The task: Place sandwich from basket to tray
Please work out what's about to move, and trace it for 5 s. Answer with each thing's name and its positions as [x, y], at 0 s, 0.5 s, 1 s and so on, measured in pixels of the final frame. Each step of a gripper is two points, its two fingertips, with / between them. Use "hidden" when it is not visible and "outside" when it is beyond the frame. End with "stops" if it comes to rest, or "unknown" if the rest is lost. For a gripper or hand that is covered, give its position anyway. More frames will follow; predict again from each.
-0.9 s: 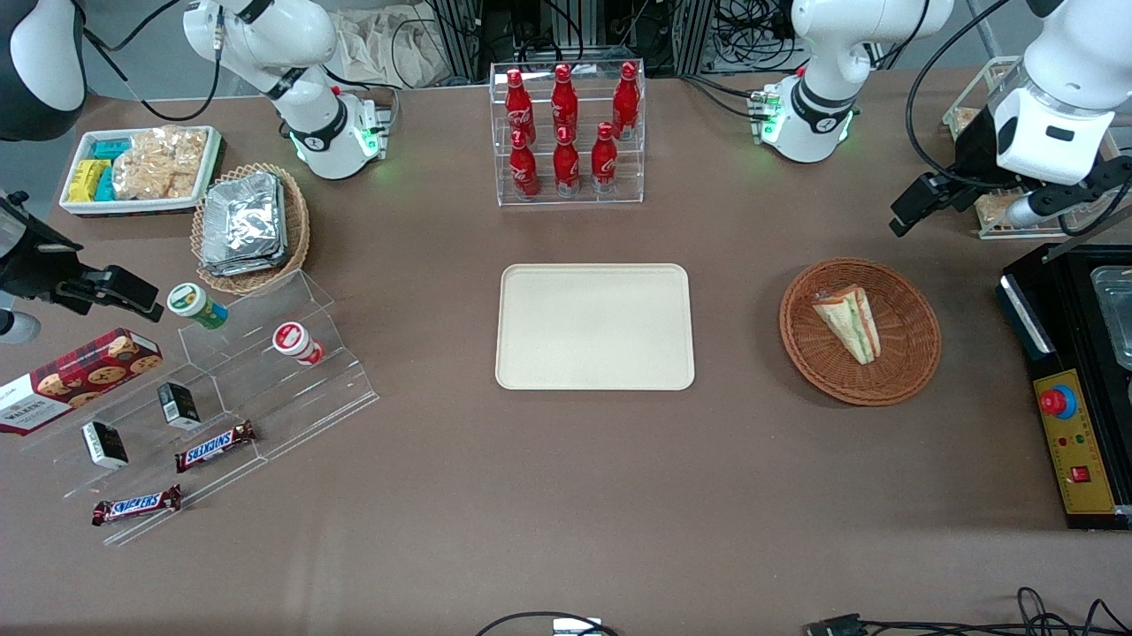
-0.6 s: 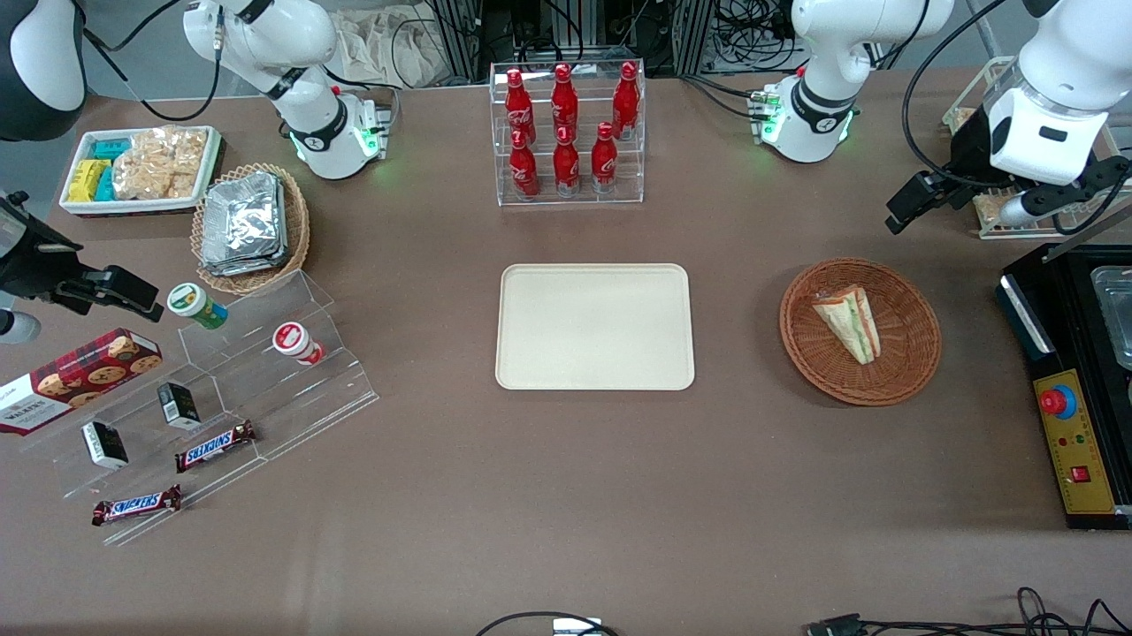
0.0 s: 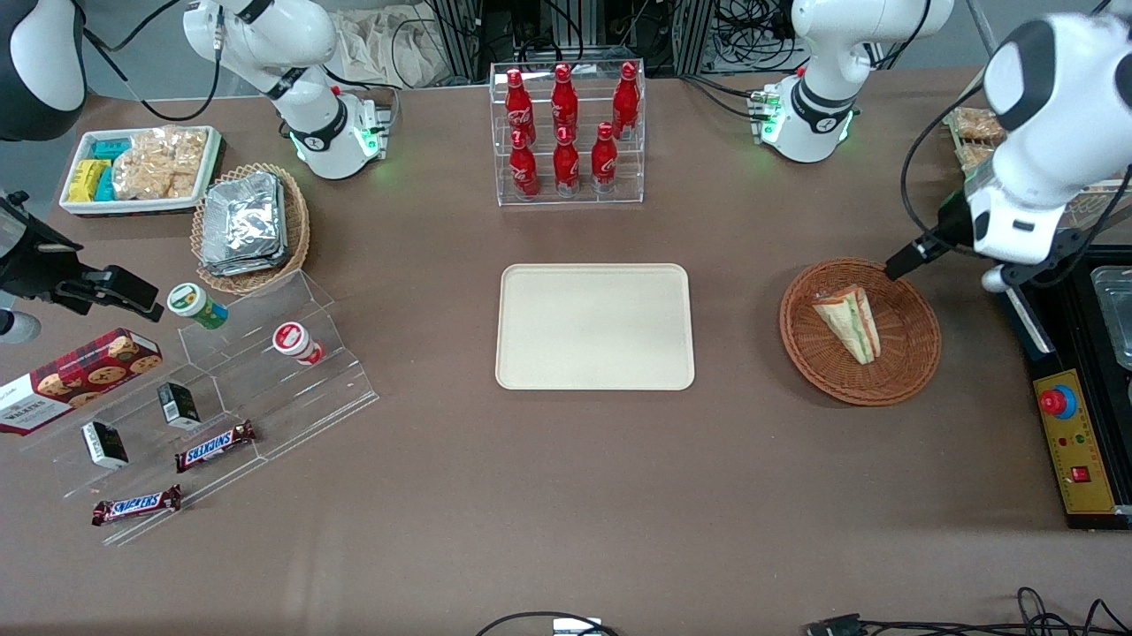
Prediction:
wrapped triangular sandwich: [851, 323] [851, 323] [852, 322] [861, 314] [870, 306] [908, 255] [878, 242] [769, 280] [682, 316] [665, 324] [663, 325]
gripper: [891, 272]/[936, 246] [864, 312]/[899, 286] [844, 321]/[877, 297] [847, 320]/[868, 305] [863, 308]/[872, 302] [935, 241]/[943, 237] [829, 207]/[840, 204] [695, 239]/[705, 238] [679, 301]/[686, 300] [667, 313]/[674, 313] [655, 314]/[686, 314]

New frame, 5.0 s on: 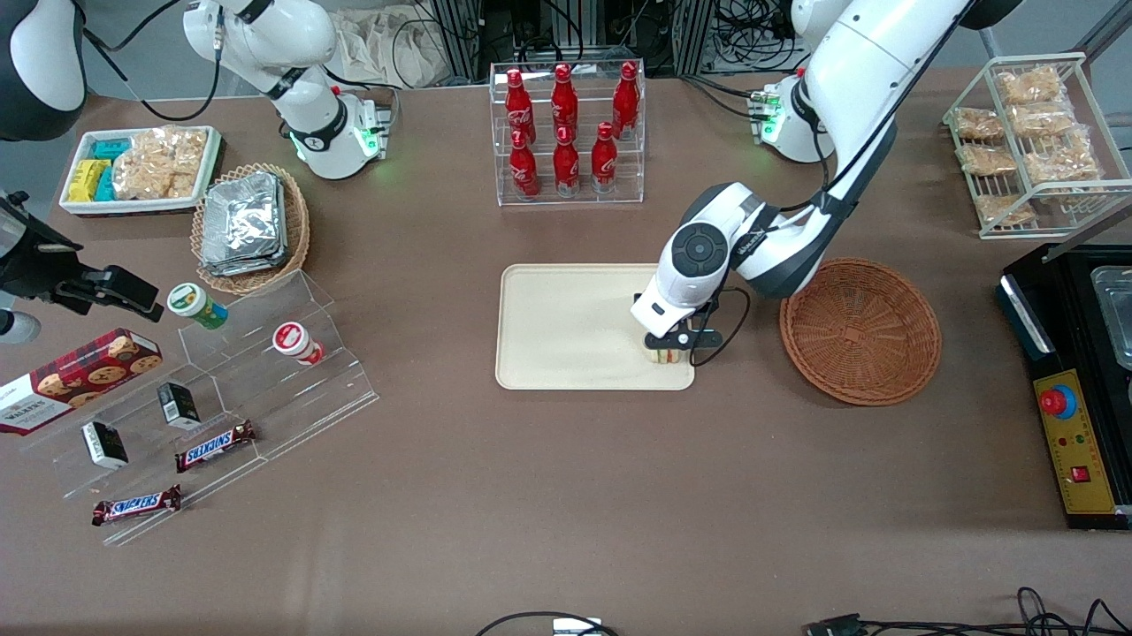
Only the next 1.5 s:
gripper: [654, 314]/[687, 314] [682, 289]/[739, 279] [841, 268]/[909, 247] [927, 261]/[986, 237]

